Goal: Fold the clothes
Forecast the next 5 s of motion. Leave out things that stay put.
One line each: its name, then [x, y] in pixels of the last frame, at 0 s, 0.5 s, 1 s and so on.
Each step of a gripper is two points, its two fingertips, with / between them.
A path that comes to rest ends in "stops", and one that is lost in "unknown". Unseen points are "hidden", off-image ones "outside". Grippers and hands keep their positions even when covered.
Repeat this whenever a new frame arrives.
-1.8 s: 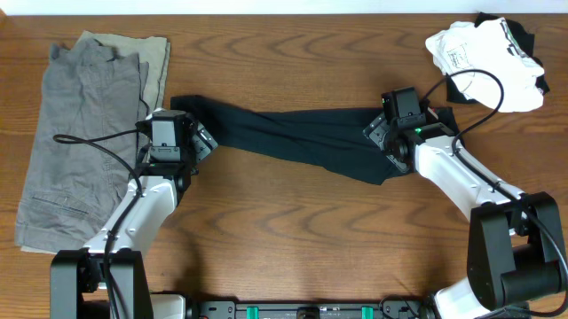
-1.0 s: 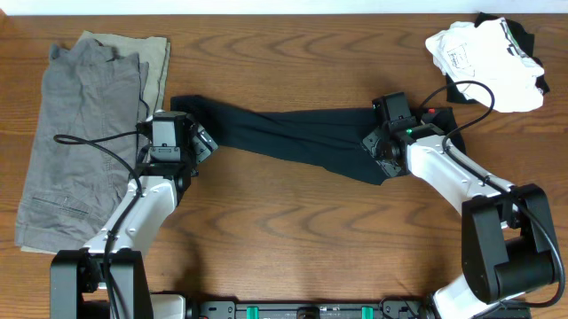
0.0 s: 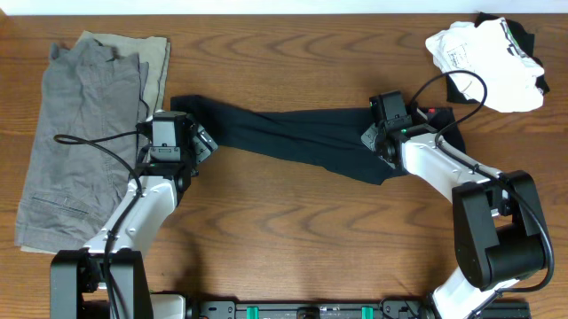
black shorts: [337, 139] [337, 139] [337, 139] [337, 137] [337, 137] [337, 137] [337, 137] [334, 137] [321, 137] [317, 138] [326, 138]
robot's left gripper: [176, 157]/[204, 135] [177, 156]/[204, 135] [177, 156]/[204, 135] [177, 156]/[204, 136] [167, 135]/[206, 121] [174, 124]/[210, 122] [173, 123]/[207, 122] [196, 124]/[198, 124] [163, 122]/[164, 122] [185, 124]/[186, 124] [250, 132]/[251, 132]
robot's right gripper: [382, 141]/[382, 141] [381, 109]/[381, 109] [381, 104]/[385, 107] [369, 89]/[402, 104] [366, 71]/[407, 74] [364, 97]/[404, 97] [363, 104]/[404, 104] [363, 104]/[404, 104] [364, 107]/[404, 107] [362, 114]/[401, 115] [366, 111]/[405, 115]

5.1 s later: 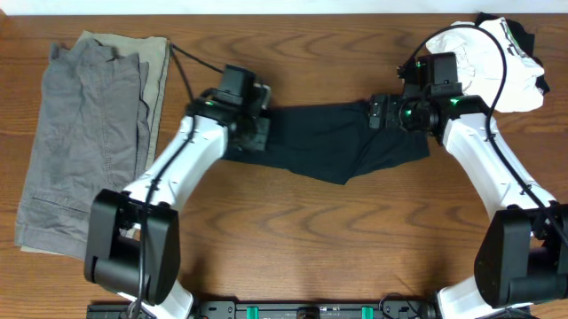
black shorts: [328, 138] [332, 138] [333, 139] [334, 139] [334, 139] [334, 139] [333, 139] [332, 139] [338, 138] [360, 137] [345, 131]
robot's left gripper: [259, 135]/[260, 135] [282, 136]/[283, 136] [300, 135]/[301, 136] [285, 130]/[321, 142] [267, 117]/[304, 123] [288, 131]/[324, 140] [309, 142]/[345, 154] [310, 111]/[348, 123] [234, 101]/[274, 100] [215, 102]/[257, 98] [179, 107]/[222, 98]
robot's right gripper: [368, 110]/[407, 114] [373, 107]/[411, 113] [373, 108]/[410, 114] [379, 107]/[414, 116] [398, 112]/[433, 114] [394, 127]/[429, 128] [395, 129]/[430, 129] [391, 132]/[420, 133] [404, 135]/[407, 135] [436, 134]/[438, 135] [370, 101]/[372, 101]

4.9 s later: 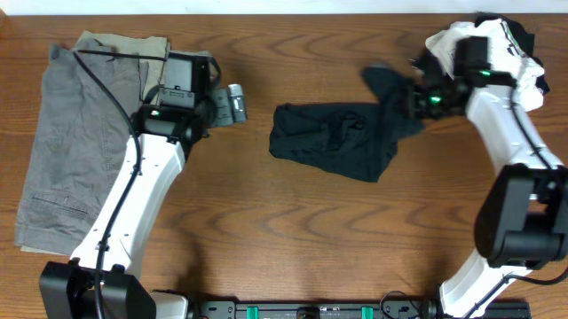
black shorts: [351, 131] [319, 131] [311, 135] [311, 138] [311, 137] [308, 138] [303, 140] [298, 141] [295, 142] [294, 142] [284, 138]
robot's left gripper: [193, 106]/[236, 99] [146, 118]/[188, 104] [150, 120]/[191, 106] [149, 118]/[190, 104] [149, 117]/[190, 103] [149, 117]/[190, 103] [149, 117]/[190, 103] [149, 116]/[190, 102] [149, 113]/[190, 99] [148, 113]/[189, 99] [134, 116]/[175, 100]
robot's right gripper: [389, 104]/[392, 104] [325, 109]/[327, 107] [280, 124]/[300, 112] [319, 122]/[339, 117] [314, 128]/[328, 125] [304, 134]/[304, 134] [240, 163]/[271, 140] [284, 125]/[316, 121] [314, 121]/[314, 121] [289, 130]/[289, 130] [263, 122]/[263, 122]

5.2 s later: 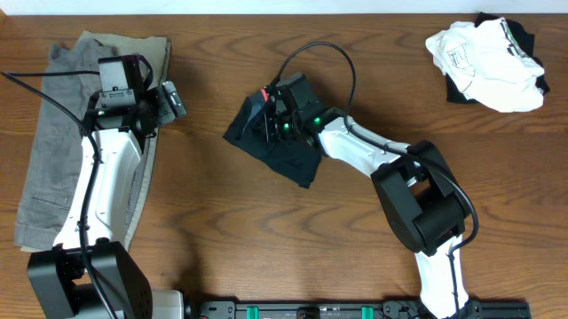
black shorts: [280, 136] [277, 136] [277, 135] [278, 135] [281, 133] [286, 131] [286, 131] [286, 130] [328, 83] [344, 70] [349, 69]
robot's right gripper: [257, 126]/[261, 126] [235, 118]/[248, 115] [285, 140]/[285, 140] [298, 154]/[298, 154] [328, 132]/[328, 132] [318, 120]/[335, 111] [294, 162]/[310, 150] [298, 170]/[313, 158] [347, 101]/[376, 85] [349, 84]/[378, 70] [301, 55]/[330, 41]

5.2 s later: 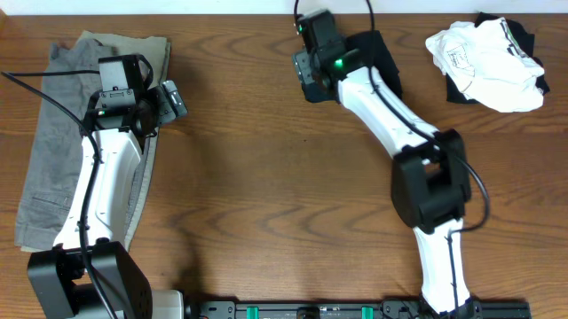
black shorts: [351, 68] [353, 67] [355, 65] [373, 56] [397, 45] [493, 36] [545, 30] [540, 26] [523, 32] [506, 37] [503, 41]
robot's right gripper: [306, 61]/[335, 50] [306, 79]/[338, 68] [323, 76]/[326, 75] [334, 79]/[335, 78] [400, 21]/[402, 20] [526, 2]/[529, 1] outside outside [556, 8]/[559, 8] [483, 30]/[503, 25] [436, 42]/[479, 32]

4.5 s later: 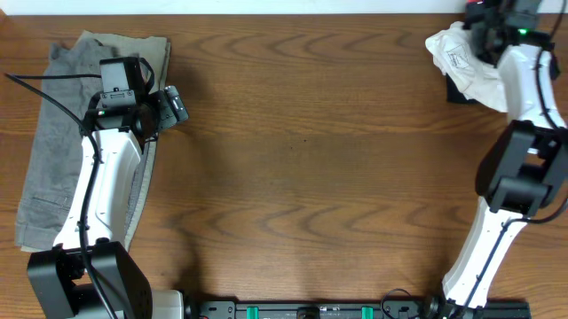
robot's right gripper: [483, 30]/[503, 25] [436, 42]/[479, 32] [489, 6]/[497, 7] [503, 30]/[503, 30] [491, 47]/[492, 48] [518, 1]/[547, 13] [455, 32]/[505, 47] [430, 49]/[477, 63] [422, 55]/[477, 37] [414, 150]/[466, 134] [402, 183]/[450, 170]

